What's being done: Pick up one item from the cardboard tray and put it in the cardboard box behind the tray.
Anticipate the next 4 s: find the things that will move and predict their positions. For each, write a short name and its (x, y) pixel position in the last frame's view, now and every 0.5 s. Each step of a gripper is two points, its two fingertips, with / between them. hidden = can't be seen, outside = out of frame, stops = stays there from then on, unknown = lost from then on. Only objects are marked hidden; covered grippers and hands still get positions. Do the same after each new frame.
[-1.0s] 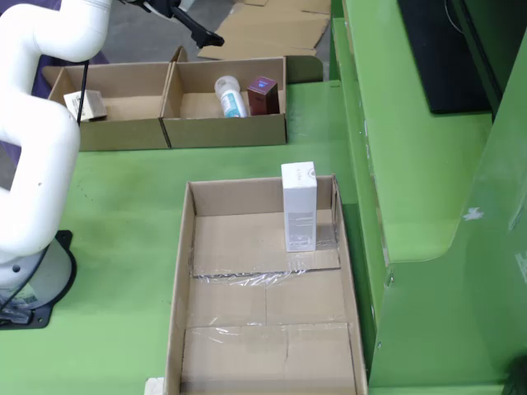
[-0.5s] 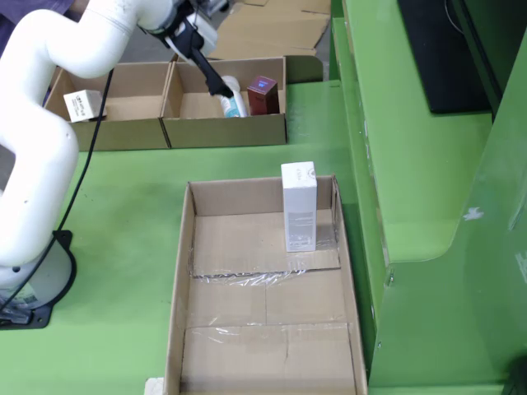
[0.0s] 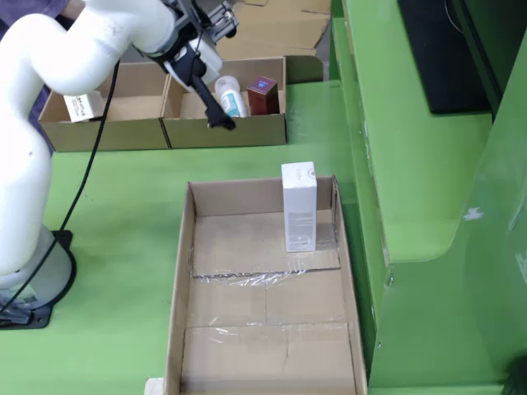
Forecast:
robot's right gripper: (208, 75)/(233, 130) (210, 97)/(223, 164) (197, 125)/(195, 205) (170, 135)/(163, 217) (146, 144)/(136, 226) (137, 168)/(125, 248) (135, 203)/(119, 278) (123, 231)/(103, 302) (121, 233)/(101, 304)

